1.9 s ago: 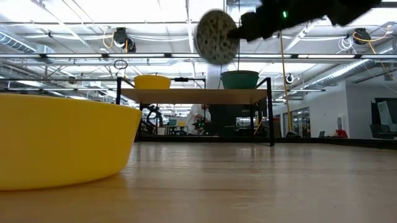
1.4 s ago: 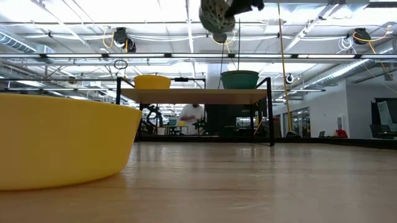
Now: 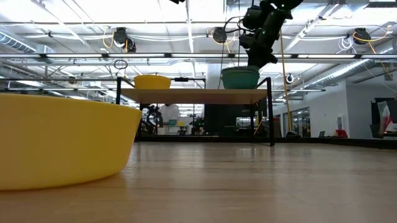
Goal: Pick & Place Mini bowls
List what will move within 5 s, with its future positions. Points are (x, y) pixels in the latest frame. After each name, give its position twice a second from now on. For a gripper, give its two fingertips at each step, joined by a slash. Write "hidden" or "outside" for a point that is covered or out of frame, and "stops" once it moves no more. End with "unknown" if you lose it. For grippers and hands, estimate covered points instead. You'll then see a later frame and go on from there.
yellow bowl: (55, 141) (55, 141) (55, 141) (55, 141) (55, 141) (52, 141) (67, 109) (97, 56) (167, 3) (156, 24) (156, 65)
robot's left gripper: (179, 1)/outside (177, 3)/outside (139, 15)/outside (72, 63)/(64, 42) (70, 113)/(63, 98) (71, 130)/(59, 121) (73, 131)/(63, 127) (94, 100)/(94, 100) outside (140, 29)/(140, 29) (143, 67)/(143, 67)
robot's right gripper: (249, 73)/(251, 74) (246, 34)/(249, 37) outside outside outside outside outside stops

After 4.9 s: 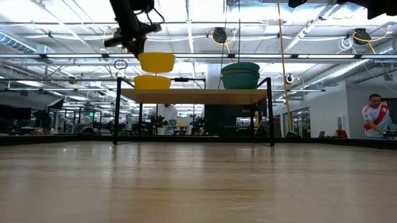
yellow bowl: (156, 63) (154, 73) (152, 80) stops
robot's left gripper: (143, 62)/(143, 62) (138, 74)/(138, 74) (137, 73)/(142, 71) (126, 39)/(131, 36) outside outside (81, 23)/(82, 16) (109, 32)/(108, 25) (113, 10)/(109, 4) (94, 24)/(90, 18) (94, 43)/(91, 39)

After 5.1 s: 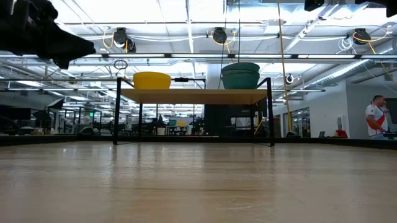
robot's left gripper: (96, 49)/(93, 45) (99, 57)/(96, 53) (101, 60)/(98, 56) (103, 65)/(101, 61) stops
robot's right gripper: outside outside outside outside outside outside outside outside (327, 5)/(318, 12) (324, 23)/(315, 29) (322, 33)/(313, 39)

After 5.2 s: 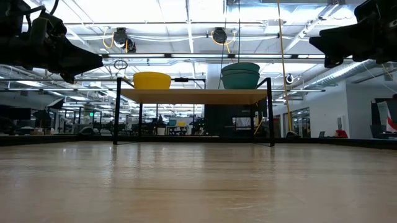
robot's right gripper: (320, 37)/(312, 43) (320, 42)/(312, 48) (319, 46)/(313, 49) (316, 48)/(316, 49) stops

